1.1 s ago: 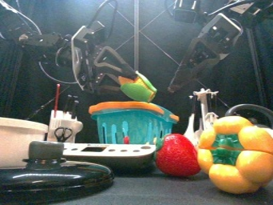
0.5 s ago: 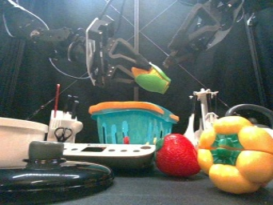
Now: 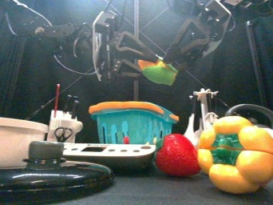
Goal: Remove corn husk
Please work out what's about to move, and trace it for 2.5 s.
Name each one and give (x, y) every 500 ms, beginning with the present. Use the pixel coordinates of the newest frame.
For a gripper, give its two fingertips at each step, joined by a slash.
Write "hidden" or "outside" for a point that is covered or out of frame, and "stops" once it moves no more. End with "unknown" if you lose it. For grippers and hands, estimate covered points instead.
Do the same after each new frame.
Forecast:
toy corn cob with green husk: (159, 72) (158, 74) (157, 73) (156, 75) (155, 77) (154, 79)
green corn husk leaf: (167, 68) (167, 68) (167, 64) (171, 64) (174, 66) (178, 69)
left gripper: (157, 60)/(146, 76) (156, 61)/(146, 77) (155, 62)/(145, 77) (154, 65)/(144, 80) (153, 67)/(143, 81) (152, 68)/(142, 82)
right gripper: (164, 62)/(175, 71) (163, 65)/(169, 68) (163, 63)/(168, 65) (167, 61)/(171, 63) (170, 62)/(174, 64) (174, 65)/(178, 67)

